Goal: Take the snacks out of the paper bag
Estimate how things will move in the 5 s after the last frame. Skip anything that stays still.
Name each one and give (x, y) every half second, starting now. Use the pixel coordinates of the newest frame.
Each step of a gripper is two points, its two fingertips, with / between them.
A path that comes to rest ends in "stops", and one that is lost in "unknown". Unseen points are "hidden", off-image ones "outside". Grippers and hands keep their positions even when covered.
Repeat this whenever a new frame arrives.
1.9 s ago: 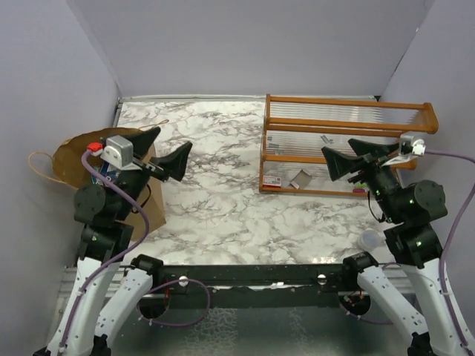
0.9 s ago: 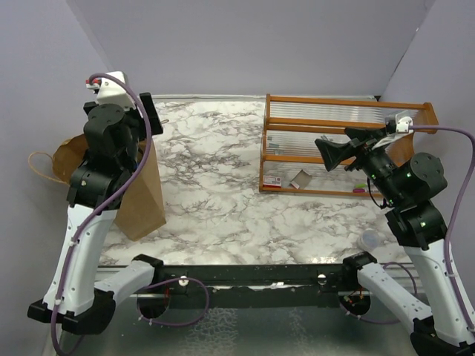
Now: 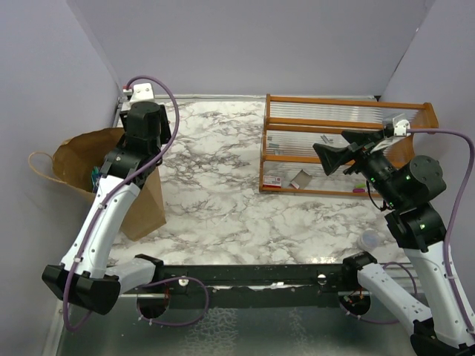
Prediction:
brown paper bag: (117, 178) (117, 178) (132, 176) (147, 174) (154, 173) (154, 173) (154, 173) (156, 173) (171, 168) (176, 166) (171, 162)
blue Kettle chips bag: hidden hidden hidden (159, 172) (159, 172) (159, 172) (159, 172) (160, 172) (173, 170) (178, 169) (174, 165)
blue and white snack bag: hidden hidden hidden (157, 159) (157, 159) (157, 159) (157, 159) (157, 158) (168, 157) (173, 156) (169, 152)
teal snack packet: (96, 177) (96, 177) hidden hidden hidden (143, 155) (143, 155) (144, 155) (155, 156) (159, 155) (157, 149)
robot's left gripper: (142, 130)/(160, 127) (161, 126)/(163, 126) (201, 134)/(201, 134) (198, 135)/(205, 138) (116, 127)/(142, 118) (86, 153)/(115, 133) (82, 143)/(113, 122) (96, 126)/(129, 110) (102, 135)/(133, 118) (106, 147)/(131, 130) (102, 139)/(123, 125)
robot's right gripper: (316, 142)/(341, 130) (314, 142)/(338, 131) (308, 144)/(332, 133) (303, 145)/(325, 135) (288, 149)/(305, 136) (229, 161)/(239, 137) (214, 146)/(217, 123) (206, 136)/(207, 130) (233, 137)/(233, 137) (242, 142)/(242, 142) (243, 143)/(243, 143)

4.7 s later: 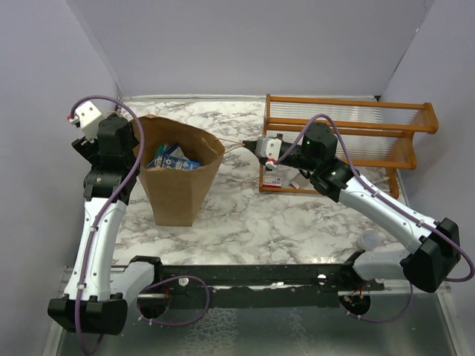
brown paper bag: (175, 166) (168, 160) (162, 153) (165, 156) (184, 176) (184, 184) (184, 191) stops
blue Kettle chips bag: (178, 169) (172, 163) (166, 157) (169, 160) (186, 178) (186, 186) (185, 193) (184, 191) stops
blue and white snack bag: (174, 156) (166, 150) (159, 145) (163, 146) (183, 159) hidden hidden hidden hidden hidden hidden
teal snack packet: (160, 155) (156, 146) (152, 136) (149, 130) hidden hidden hidden hidden hidden hidden hidden
robot's left gripper: (98, 149)/(118, 134) (103, 125)/(116, 116) (108, 100)/(108, 100) (145, 89)/(145, 89) (186, 126)/(186, 126) (190, 139)/(190, 139) (194, 140)/(194, 140) (190, 133)/(190, 133) (186, 126)/(186, 126) (189, 130)/(189, 130) (189, 133)/(189, 133)
robot's right gripper: (243, 143)/(243, 143) (242, 144)/(242, 144) (235, 150)/(235, 150) (216, 163)/(217, 157) (230, 202)/(232, 180) (206, 203)/(210, 190) (182, 189)/(193, 174) (178, 188)/(194, 172) (173, 190)/(191, 173) (175, 186)/(183, 178) (178, 189)/(190, 179)

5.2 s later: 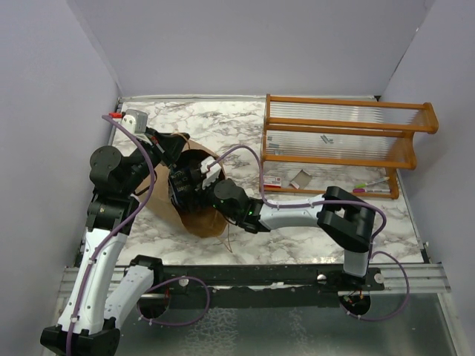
blue Kettle chips bag: (184, 190) (183, 189) (183, 191) (186, 193) (199, 193) (200, 200) (199, 201) (200, 201) (205, 198) (226, 195) (266, 215)
robot's left gripper: (189, 133)/(189, 133) (189, 133)/(189, 133) (189, 135)/(189, 135) (187, 136)/(187, 136) (183, 135)/(183, 135) (182, 134)/(182, 134) (183, 134)/(183, 134) (183, 134)/(183, 134) (183, 134)/(183, 134) (179, 130)/(179, 130) (173, 126)/(173, 126)
robot's right gripper: (179, 195)/(197, 182) (174, 199)/(192, 186) (178, 192)/(178, 192) (185, 186)/(185, 186) (204, 187)/(204, 187) (194, 196)/(196, 194) (190, 207)/(203, 192) (201, 218)/(209, 209) (207, 205)/(207, 205) (240, 203)/(240, 203) (289, 211)/(289, 211)

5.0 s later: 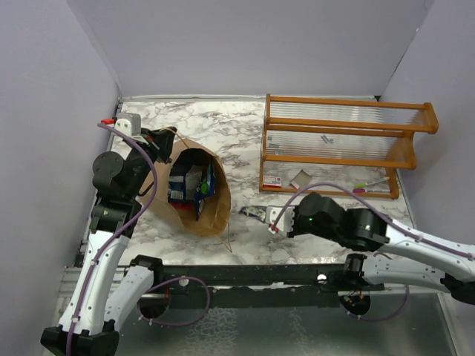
blue and green Burts chips bag: (205, 189) (205, 189) (205, 189) (205, 189) (206, 190) (206, 190) (206, 190) (205, 189) (205, 188) (205, 184) (242, 198)
robot's left gripper: (174, 126)/(174, 126) (172, 128)/(172, 128) (173, 128)/(173, 128) (175, 128)/(175, 128) (178, 129)/(178, 129) (179, 129)/(179, 129) (182, 131)/(182, 131) stops
robot's right gripper: (287, 210)/(287, 210) (290, 208)/(290, 208) (288, 213)/(288, 213) (285, 220)/(285, 220) (282, 227)/(282, 215) (257, 223)/(258, 203) (221, 206)/(215, 186) (212, 194)/(204, 182) (209, 186)/(209, 186) (210, 179)/(210, 179) (265, 191)/(265, 191)

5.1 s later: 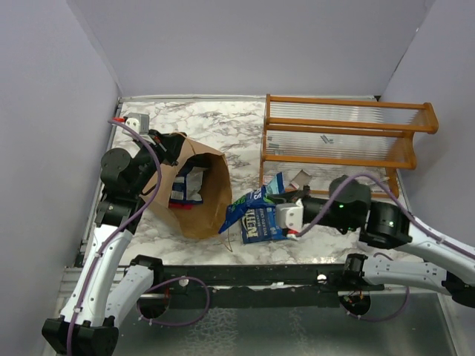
blue and green Burts chips bag: (252, 202) (264, 210) (267, 207) (270, 206) (270, 209) (270, 211) stops
robot's left gripper: (184, 132)/(184, 132) (185, 132)/(185, 132) (185, 132)/(185, 132) (186, 132)/(186, 132) (187, 135)/(187, 135) stops
robot's right gripper: (267, 196)/(267, 196) (270, 207)/(270, 207) (271, 196)/(271, 196) (284, 214)/(282, 204) (285, 232)/(282, 211) (240, 227)/(240, 203) (194, 207)/(197, 183) (190, 188)/(194, 166) (187, 180)/(190, 159) (185, 171)/(186, 171) (190, 183)/(190, 183)

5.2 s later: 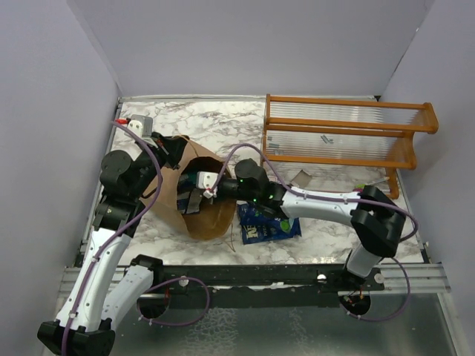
blue and white snack bag: (191, 194) (209, 201) (244, 185) (267, 190) (283, 209) (310, 214) (313, 213) (322, 230) (327, 235) (329, 237) (330, 237)
robot's right gripper: (194, 187)/(194, 187) (217, 189)/(217, 189) (269, 172)/(269, 172) (279, 185)/(279, 185) (300, 198)/(300, 198) (331, 206)/(331, 206) (334, 212)/(334, 212) (339, 208)/(346, 213) (282, 194)/(295, 185) (228, 218)/(226, 199) (200, 205)/(197, 191)

